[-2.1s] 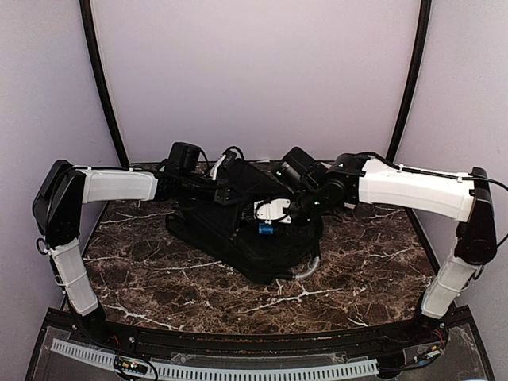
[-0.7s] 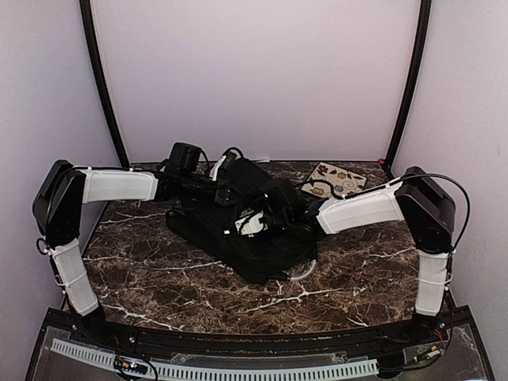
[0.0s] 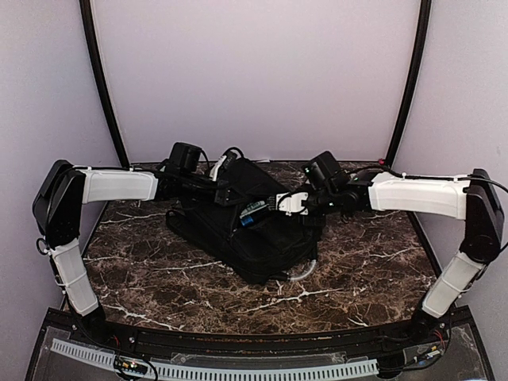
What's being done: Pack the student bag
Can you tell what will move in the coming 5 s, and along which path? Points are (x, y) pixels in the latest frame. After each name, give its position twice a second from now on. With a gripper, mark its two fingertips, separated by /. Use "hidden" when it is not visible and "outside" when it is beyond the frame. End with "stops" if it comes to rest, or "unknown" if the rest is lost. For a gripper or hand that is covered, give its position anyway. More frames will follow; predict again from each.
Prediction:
black backpack: (247, 221) (247, 221) (249, 223) (252, 227) (255, 234) stops
robot's left gripper: (247, 200)/(247, 200) (247, 201)/(247, 201) (254, 208)/(254, 208) (259, 224)/(261, 225) (267, 220)/(270, 222) (264, 238)/(265, 239) (252, 226)/(260, 229) (202, 227)/(219, 226) (197, 247)/(210, 240) (200, 252)/(211, 245) (200, 255)/(210, 246)
robot's right gripper: (296, 218)/(296, 202) (315, 213)/(322, 208) (313, 205)/(318, 206) (316, 222)/(318, 222) (319, 235)/(320, 234) (319, 237)/(320, 237) (320, 220)/(323, 218) (313, 149)/(332, 131) (252, 207)/(258, 188) (225, 258)/(227, 241) (221, 268)/(221, 250)

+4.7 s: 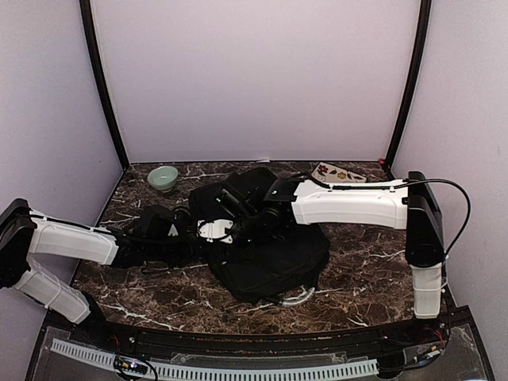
robot's left gripper: (200, 254)/(210, 247) (196, 252)/(206, 243) (193, 252)/(202, 243) (194, 252)/(202, 243) (194, 253)/(204, 243) (200, 256)/(209, 245) (217, 264)/(225, 253) (227, 254)/(227, 253) (224, 253)/(225, 252) stops
robot's right gripper: (223, 260)/(223, 243) (226, 273)/(225, 254) (224, 271)/(223, 256) (222, 270)/(222, 259) (223, 259)/(223, 259) (229, 244)/(230, 244) (233, 239)/(233, 239) (239, 234)/(239, 234) (271, 215)/(271, 214) (289, 207)/(289, 207) (309, 202)/(309, 202)

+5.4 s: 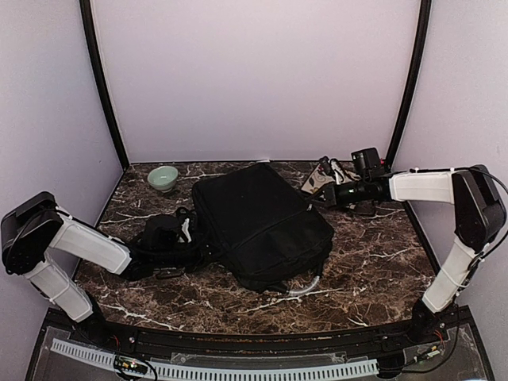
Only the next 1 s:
robot's left gripper: (223, 251)/(224, 250) (196, 217)/(211, 213) (154, 164)/(186, 171)
robot's right gripper: (310, 199)/(313, 200) (344, 164)/(356, 164) (380, 137)/(405, 138)

